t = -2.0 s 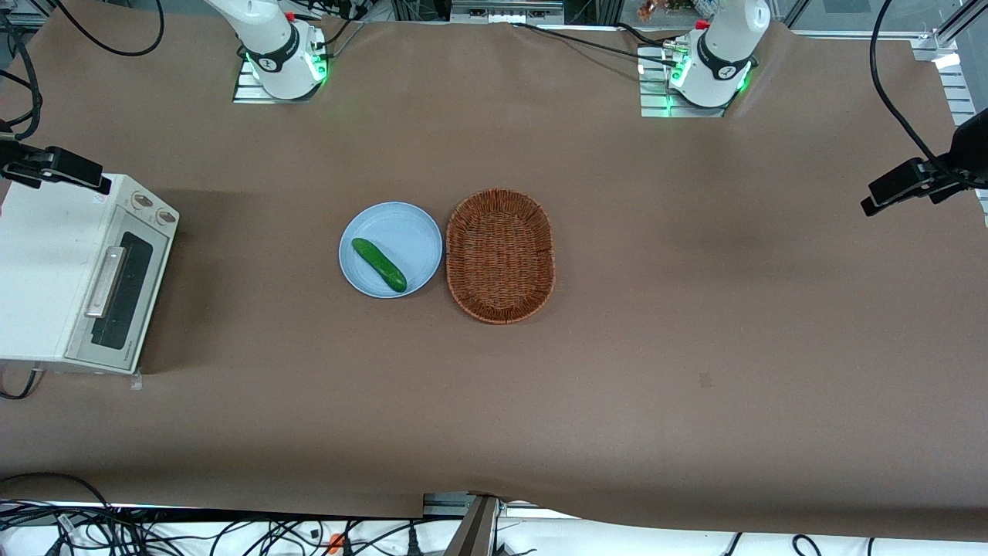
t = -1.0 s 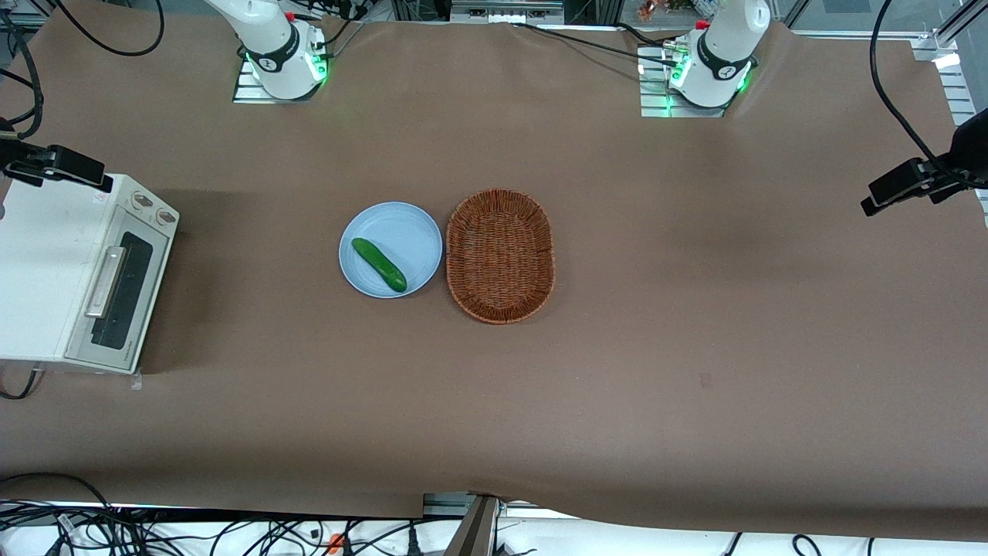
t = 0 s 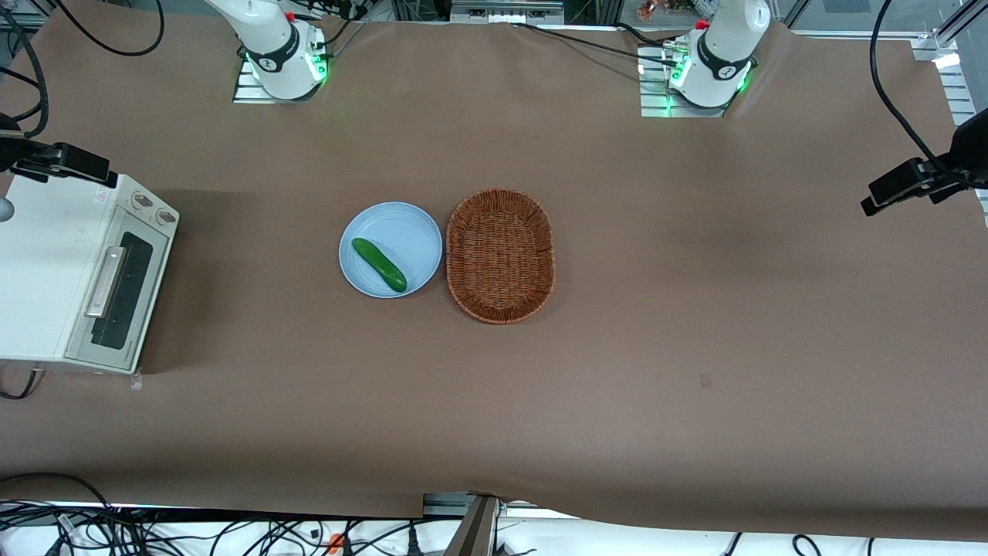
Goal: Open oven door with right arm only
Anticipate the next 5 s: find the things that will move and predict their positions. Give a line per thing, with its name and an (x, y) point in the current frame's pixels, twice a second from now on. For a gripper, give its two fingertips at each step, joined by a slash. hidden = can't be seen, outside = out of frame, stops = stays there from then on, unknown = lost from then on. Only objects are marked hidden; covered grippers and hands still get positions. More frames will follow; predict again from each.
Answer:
oven door: (120, 292) (120, 292) (120, 292) (120, 292) (120, 292) (120, 292) (120, 292) (120, 292) (125, 292) (138, 294) (159, 297)
gripper: (51, 176)/(112, 181) (65, 175)/(125, 177) (131, 196)/(148, 195) (148, 222)/(149, 222) (123, 246)/(123, 246) (97, 259)/(98, 259) (101, 262)/(101, 262) (104, 263)/(105, 263) (118, 265)/(118, 265) (146, 269)/(146, 269) (182, 277)/(182, 277)

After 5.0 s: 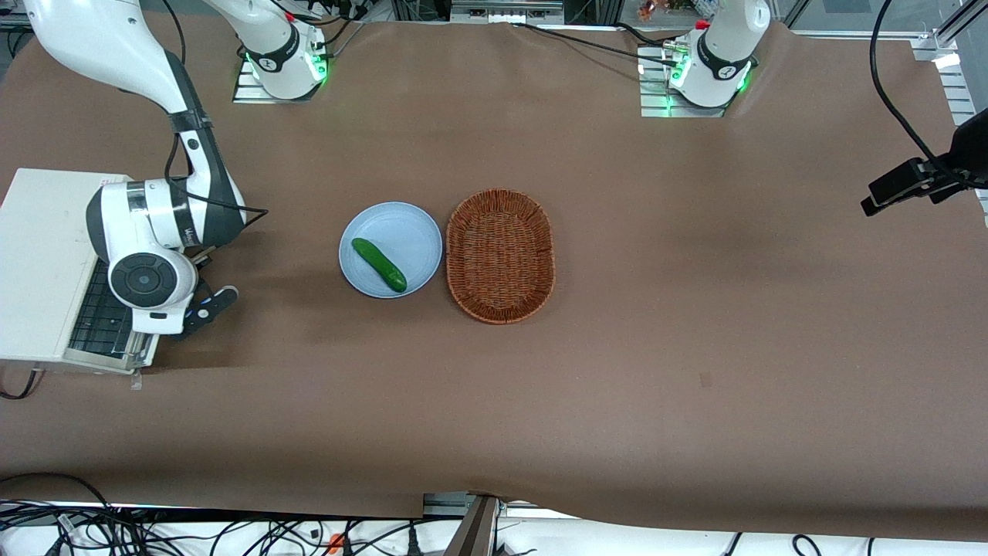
oven door: (159, 297) (173, 301) (181, 303) stops
gripper: (181, 277)/(182, 277) (206, 285)/(206, 285) (223, 291)/(223, 291) (230, 294)/(230, 294) (232, 291)/(233, 291) (231, 276)/(232, 276) (196, 274)/(214, 272) (141, 265)/(187, 259) (71, 230)/(127, 222) (37, 190)/(96, 187) (13, 166)/(78, 162)

